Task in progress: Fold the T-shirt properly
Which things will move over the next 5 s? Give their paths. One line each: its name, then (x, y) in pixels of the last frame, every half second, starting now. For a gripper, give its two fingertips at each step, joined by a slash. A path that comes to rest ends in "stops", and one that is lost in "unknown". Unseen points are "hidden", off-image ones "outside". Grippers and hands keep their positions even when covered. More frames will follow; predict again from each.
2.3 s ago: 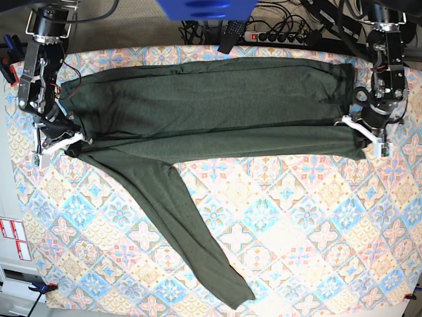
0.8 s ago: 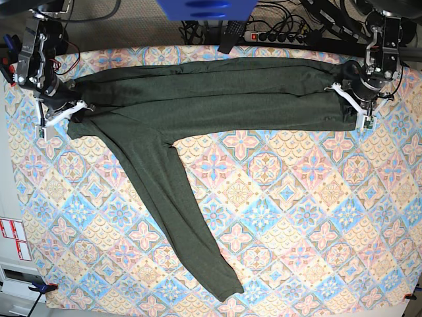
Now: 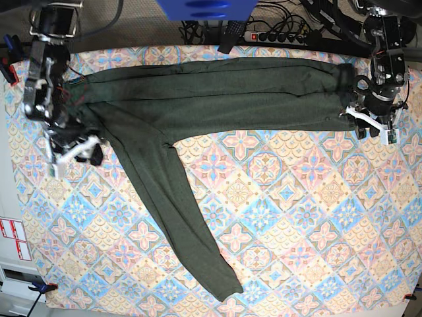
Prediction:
dark green long-sleeved T-shirt: (201, 125) (201, 125) (201, 125) (201, 125) (202, 124) (203, 123) (205, 117) (207, 112) stops
robot's left gripper: (365, 133)/(353, 134) (355, 142)/(344, 144) (356, 141)/(344, 142) (351, 139)/(340, 141) (350, 139)/(339, 141) (350, 138)/(339, 140) (350, 138)/(339, 139) (350, 138)/(339, 140) (346, 134)/(335, 135) (308, 164)/(296, 163) (264, 195)/(254, 196)
robot's right gripper: (113, 156)/(101, 154) (134, 174)/(120, 174) (142, 177)/(128, 179) (141, 178)/(128, 180) (150, 177)/(137, 178) (155, 173)/(154, 173) (175, 147)/(174, 148) (199, 88)/(198, 88) (196, 79)/(190, 85) (165, 107)/(154, 113) (160, 115)/(149, 121)

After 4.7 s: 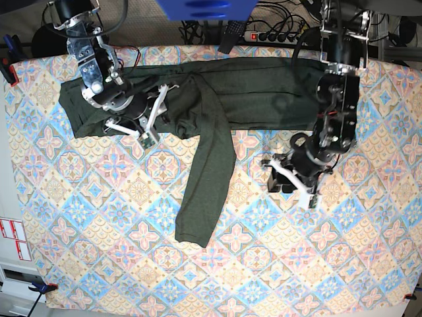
dark green long-sleeved T-shirt: (207, 111) (207, 111) (208, 111) (208, 111) (209, 108) (210, 104) (211, 100) stops
robot's left gripper: (282, 184)/(270, 182) (253, 199)/(242, 200) (223, 189)/(212, 190) (213, 187)/(213, 187) (253, 185)/(252, 185) (291, 144)/(291, 144) (306, 97)/(305, 97) (325, 108)/(302, 107) (333, 133)/(312, 136) (308, 135)/(299, 136) (336, 139)/(335, 139)

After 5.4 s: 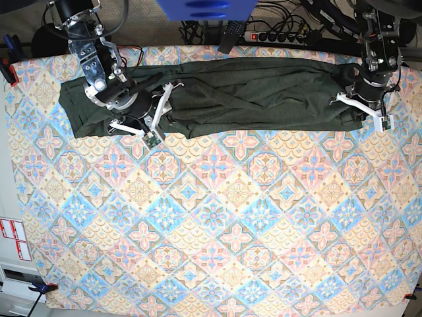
dark green long-sleeved T-shirt: (208, 98) (208, 98) (208, 98) (208, 98) (208, 98) (215, 100) (226, 103) (236, 106) (222, 104) (212, 103) (208, 103)
robot's left gripper: (352, 115)/(351, 116) (355, 98)/(342, 101) (370, 102)/(349, 104) (360, 98)/(341, 99) (342, 96)/(323, 96) (319, 94)/(316, 93) (353, 110)/(350, 110) (373, 132)/(370, 131) (330, 123)/(327, 123) (283, 116)/(280, 116) (265, 116)/(262, 115)

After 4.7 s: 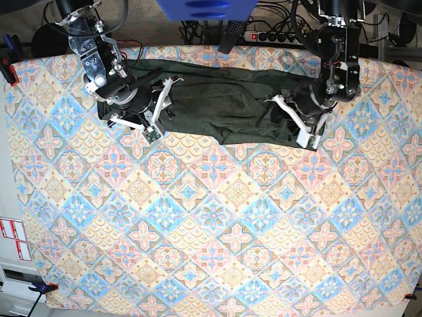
robot's left gripper: (272, 115)/(269, 115) (262, 114)/(255, 113) (274, 125)/(263, 121) (287, 117)/(277, 115) (233, 127)/(223, 123) (250, 103)/(239, 99) (231, 92)/(221, 86) (276, 126)/(265, 121) (296, 121)/(285, 118) stops
robot's right gripper: (169, 107)/(158, 113) (169, 107)/(158, 113) (169, 107)/(158, 114) (169, 109)/(158, 115) (169, 107)/(158, 114) (168, 110)/(157, 116) (160, 114)/(149, 120) (108, 119)/(92, 120) (109, 100)/(93, 95) (97, 104)/(80, 97) (115, 121)/(97, 116)

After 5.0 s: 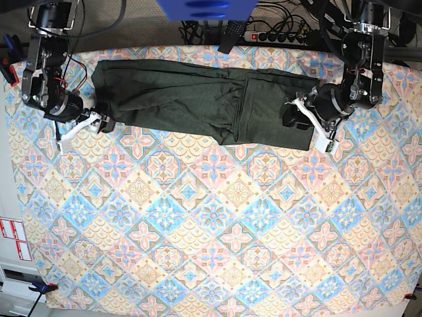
dark green long-sleeved T-shirt: (207, 103) (207, 103) (207, 103) (207, 103) (207, 103) (207, 103) (208, 103) (210, 102) (216, 100) (207, 103) (196, 106)
robot's left gripper: (294, 121)/(283, 118) (294, 121)/(283, 118) (294, 121)/(283, 118) (294, 122)/(283, 119) (294, 122)/(283, 119) (294, 122)/(283, 119) (294, 122)/(283, 119) (293, 122)/(282, 119) (293, 122)/(282, 119) (294, 123)/(283, 120) (301, 127)/(290, 125)
robot's right gripper: (115, 123)/(96, 118) (117, 106)/(98, 101) (116, 96)/(97, 91) (118, 88)/(99, 83) (132, 85)/(113, 82) (138, 85)/(118, 83) (140, 86)/(120, 83) (170, 75)/(152, 73) (161, 78)/(148, 77) (134, 88)/(132, 87) (119, 105)/(117, 103)

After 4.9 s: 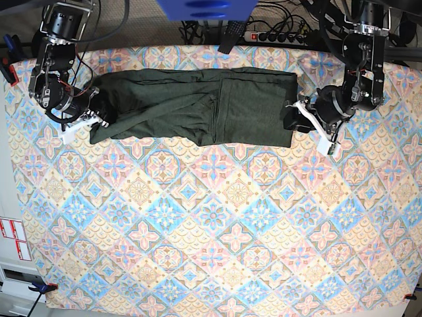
dark green long-sleeved T-shirt: (196, 106) (197, 106) (215, 107) (228, 108) (226, 107) (230, 107) (241, 108) (246, 108) stops
robot's left gripper: (295, 124)/(284, 121) (320, 134)/(309, 133) (338, 138)/(328, 139) (340, 132)/(329, 132) (339, 131)/(328, 132) (338, 118)/(328, 119) (334, 116)/(324, 117) (327, 116)/(316, 116) (327, 116)/(316, 117) (322, 119)/(312, 119) (322, 119)/(312, 119)
robot's right gripper: (119, 110)/(117, 109) (122, 117)/(120, 116) (184, 118)/(182, 118) (212, 121)/(209, 122) (207, 109)/(204, 111) (228, 115)/(226, 118) (258, 126)/(257, 130) (269, 125)/(263, 139) (215, 120)/(208, 131) (216, 121)/(206, 135) (215, 127)/(203, 139)

